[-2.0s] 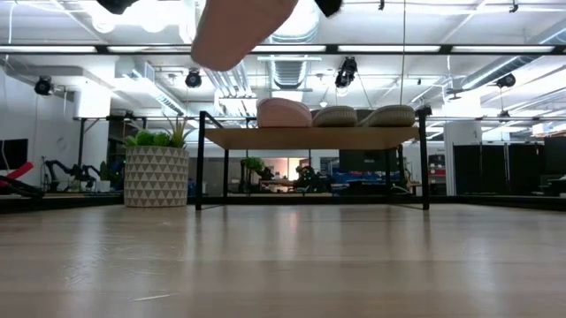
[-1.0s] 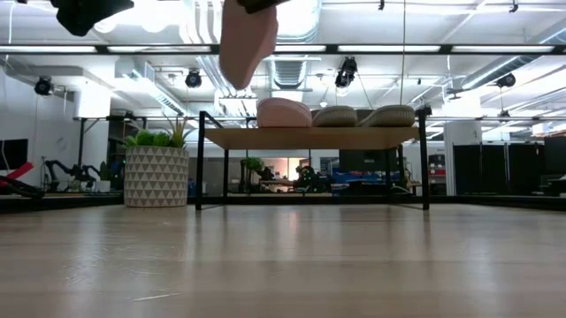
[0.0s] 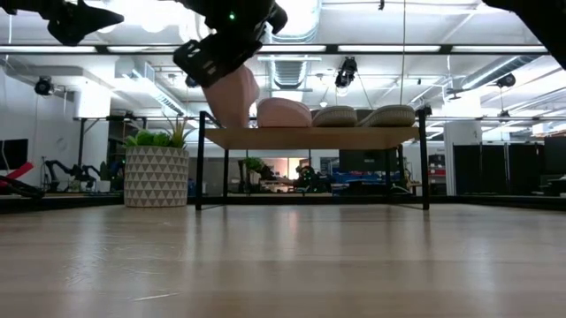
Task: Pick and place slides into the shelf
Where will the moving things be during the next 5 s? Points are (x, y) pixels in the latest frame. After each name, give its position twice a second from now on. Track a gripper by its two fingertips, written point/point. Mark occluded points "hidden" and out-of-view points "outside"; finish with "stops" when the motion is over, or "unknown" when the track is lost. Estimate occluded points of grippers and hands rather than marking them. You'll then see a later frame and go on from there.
pink slide sandal: (231, 94) (230, 98) (230, 103) (228, 105) (228, 105) (228, 103) (229, 109) stops
robot's left gripper: (119, 16)/outside (114, 16)/outside (116, 17)/outside (116, 15)/outside (115, 14)/outside (115, 14)/outside (115, 13)/outside (114, 10)/outside (113, 9)/outside (111, 4)/outside (111, 2)/outside
robot's right gripper: (224, 69)/(225, 68) (232, 82)/(233, 80) (230, 93)/(231, 92) (228, 100)/(231, 97) (225, 102)/(234, 91) (211, 90)/(217, 82) (211, 91)/(214, 86) (185, 35)/(189, 34) outside outside (295, 61)/(295, 61)

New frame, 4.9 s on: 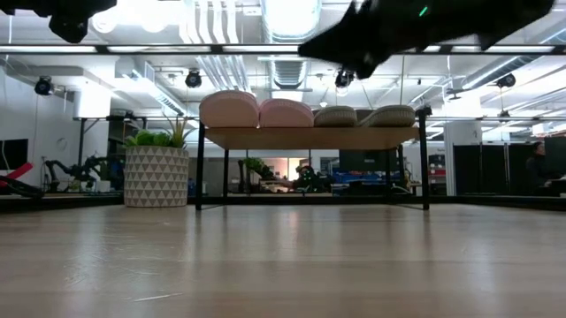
robot's left gripper: (111, 2)/outside outside outside outside (124, 14)/(124, 14) (133, 31)/(133, 31) (148, 63)/(148, 63) (138, 78)/(138, 78) (136, 84)/(136, 84) stops
robot's right gripper: (300, 47)/(300, 47) (343, 51)/(343, 51) (405, 65)/(405, 65) (426, 74)/(426, 74) (440, 77)/(440, 77) (439, 79)/(439, 79) (439, 80)/(439, 80) (439, 83)/(439, 83) (441, 82)/(441, 82) (450, 81)/(450, 81) (453, 80)/(453, 80)

